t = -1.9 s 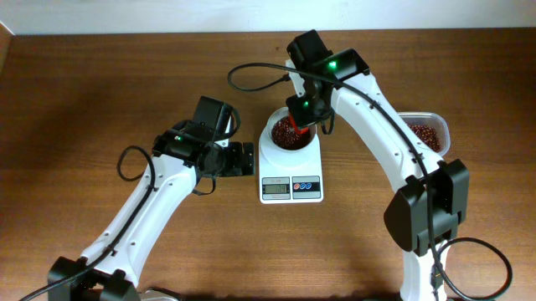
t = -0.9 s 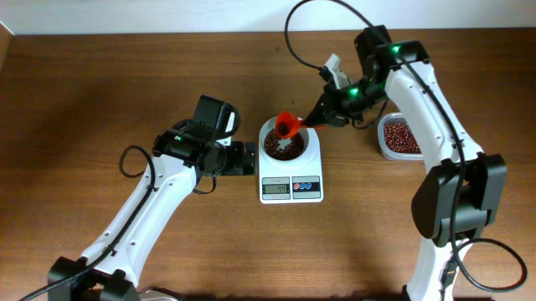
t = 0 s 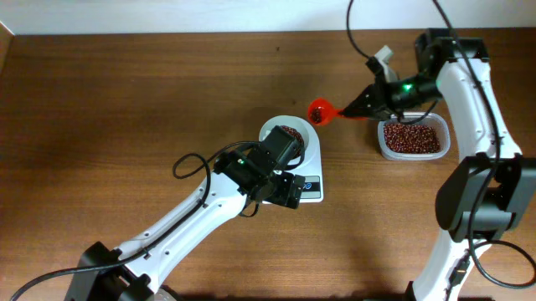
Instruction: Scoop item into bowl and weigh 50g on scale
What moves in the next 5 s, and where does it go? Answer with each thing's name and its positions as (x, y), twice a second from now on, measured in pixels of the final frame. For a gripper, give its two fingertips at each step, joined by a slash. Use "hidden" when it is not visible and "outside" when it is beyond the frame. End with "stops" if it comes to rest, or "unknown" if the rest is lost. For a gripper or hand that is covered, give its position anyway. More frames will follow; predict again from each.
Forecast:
red plastic scoop: (330, 112) (301, 126) (308, 126) (311, 126) (309, 124) (311, 120) (310, 113) (306, 107) hidden (291, 100) (311, 102)
robot's right gripper: (345, 113)/(345, 113) (314, 126)/(315, 126) (322, 124)/(322, 124) (327, 126)/(327, 126) (325, 113)/(325, 113) (331, 115)/(331, 115) (318, 109)/(318, 109) (314, 108)/(314, 108) (304, 110)/(305, 110) (303, 110)/(303, 110) (317, 104)/(317, 104)

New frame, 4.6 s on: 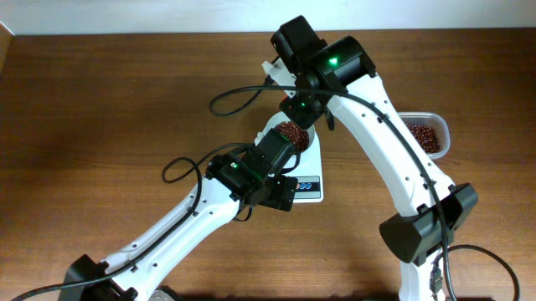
red plastic scoop: (291, 100) (316, 102) (402, 104) (412, 130) (416, 130) (416, 130) (422, 133) stops
robot's right gripper: (302, 109)/(302, 109) (324, 105)/(324, 104) (415, 107)/(415, 107) (411, 128)/(416, 128) (429, 121)/(472, 121) (409, 108)/(409, 108) (456, 138)/(456, 138) (404, 133)/(434, 147) (390, 133)/(423, 145) (392, 118)/(432, 123) (420, 119)/(471, 120)

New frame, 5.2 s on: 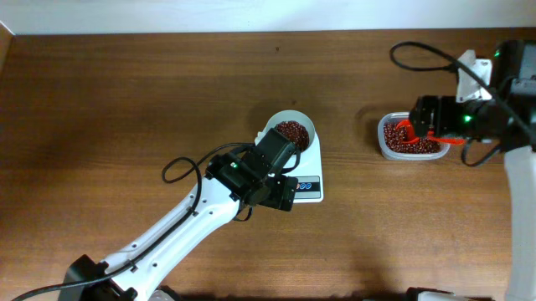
robot's left gripper: (246, 183)/(287, 193) (247, 183)/(288, 193) (247, 184)/(288, 193) (247, 184)/(288, 193) (247, 184)/(288, 193) (234, 193)/(275, 202) (187, 175)/(225, 173) (166, 183)/(210, 189) (152, 181)/(199, 185) stops
robot's right gripper: (409, 116)/(455, 116) (374, 142)/(416, 132) (371, 193)/(412, 183) (378, 187)/(423, 177) stops

